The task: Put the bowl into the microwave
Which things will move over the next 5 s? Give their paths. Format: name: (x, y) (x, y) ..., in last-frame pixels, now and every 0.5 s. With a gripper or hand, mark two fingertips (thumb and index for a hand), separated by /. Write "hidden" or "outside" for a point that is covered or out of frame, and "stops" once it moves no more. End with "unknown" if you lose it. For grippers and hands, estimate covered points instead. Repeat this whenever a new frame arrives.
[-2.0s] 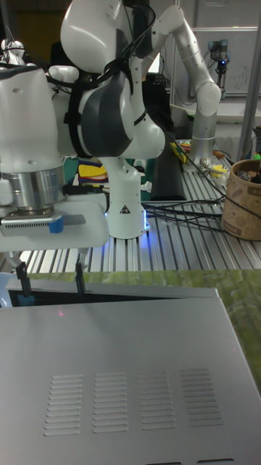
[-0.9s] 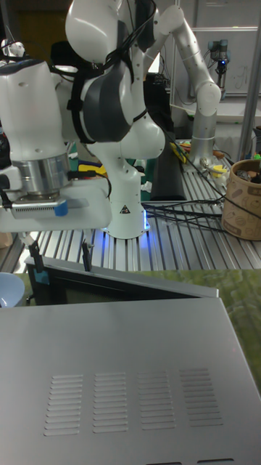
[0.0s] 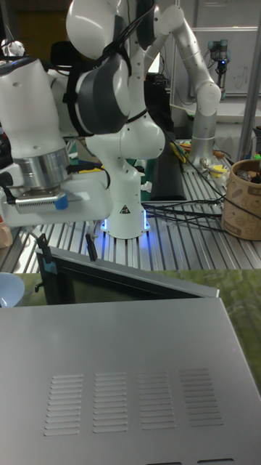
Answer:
microwave door: (123, 300) (128, 296) (133, 292) (137, 288) (135, 290) (133, 292) (131, 292) (131, 292) (134, 291) (136, 289) (138, 288)
robot gripper: (49, 263)/(94, 260) (58, 255)/(101, 253) (68, 247)/(108, 247) (77, 239)/(115, 240) (71, 238)/(110, 239) (65, 237)/(105, 238) (55, 243)/(95, 244) (47, 252)/(86, 253) (56, 249)/(93, 252) (65, 246)/(101, 250) (71, 244)/(106, 249)

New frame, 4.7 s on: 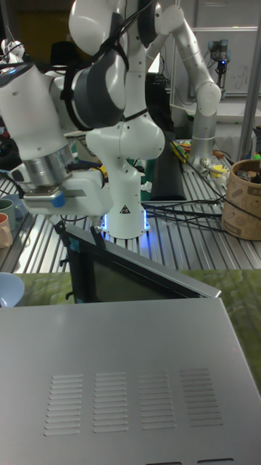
microwave door: (136, 289) (139, 288) (141, 286) (143, 285) (142, 286) (142, 285) (143, 285) (143, 285) (143, 285) (143, 285) (141, 286)
robot gripper: (67, 246)/(102, 250) (74, 242)/(108, 248) (80, 239)/(114, 245) (86, 236)/(119, 243) (84, 235)/(118, 246) (82, 236)/(118, 245) (80, 237)/(119, 245) (79, 238)/(119, 245) (78, 239)/(119, 245) (82, 239)/(116, 244) (87, 240)/(112, 243)

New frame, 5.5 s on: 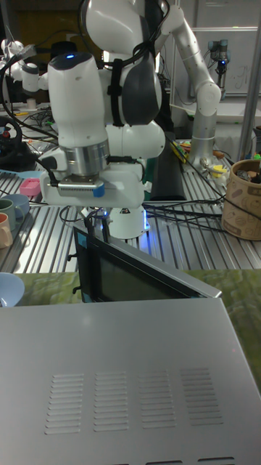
robot gripper: (92, 240)/(107, 242) (97, 241)/(103, 242) (101, 240)/(105, 241) (104, 240)/(108, 240) (104, 240)/(108, 240) (104, 240)/(108, 240) (104, 240)/(109, 240) (103, 240)/(107, 240) (101, 241)/(106, 241) (98, 243)/(102, 243) (90, 249)/(95, 249)

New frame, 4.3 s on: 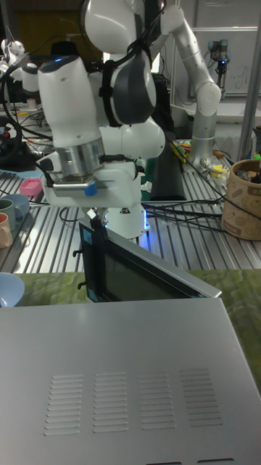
microwave door: (143, 285) (142, 286) (140, 287) (139, 287) stops
robot gripper: (101, 241)/(105, 241) (93, 246)/(98, 247) (86, 252)/(91, 253) (82, 256)/(86, 257) (80, 260)/(84, 261) (78, 263)/(82, 264) (82, 266)/(86, 268) (86, 268)/(90, 270) (91, 265)/(95, 267) (94, 266)/(98, 267) (96, 266)/(101, 267)

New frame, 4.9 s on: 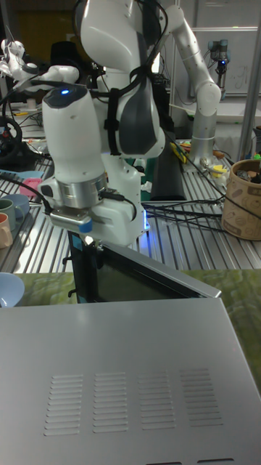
microwave door: (137, 288) (142, 286) (146, 283) (151, 281) (155, 279) (159, 278) (163, 277) (167, 275) (169, 275) stops
robot gripper: (95, 267)/(99, 268) (102, 260)/(106, 262) (109, 254)/(113, 255) (116, 248)/(120, 249) (121, 245)/(125, 246) (126, 242)/(130, 243) (129, 240)/(133, 241) (132, 238)/(136, 239) (130, 238)/(134, 239) (113, 240)/(118, 241) (100, 242)/(104, 243)
human hand: outside outside outside outside outside outside outside outside (225, 280)/(193, 268) (227, 282)/(196, 270) (228, 283)/(198, 272)

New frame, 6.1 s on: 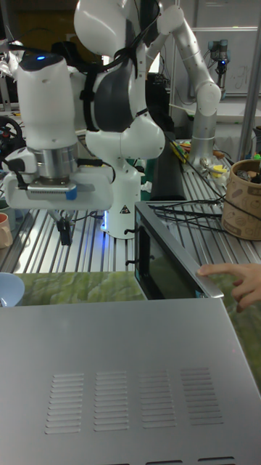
microwave door: (170, 274) (177, 273) (185, 272) (191, 272) (193, 272) (195, 272) (190, 272) (184, 272) (183, 272) (181, 272) (181, 273)
robot gripper: (64, 245)/(69, 245) (59, 246)/(64, 246) (54, 247)/(59, 247) (51, 247)/(55, 248) (50, 247)/(55, 247) (49, 247)/(54, 247) (43, 250)/(48, 250) (35, 253)/(40, 254) stops
human hand: (234, 284)/(199, 272) (235, 285)/(202, 272) (236, 286)/(205, 271) (237, 288)/(207, 270) (241, 291)/(210, 271) (246, 293)/(212, 271) (245, 294)/(210, 271) (243, 294)/(207, 270) outside outside outside

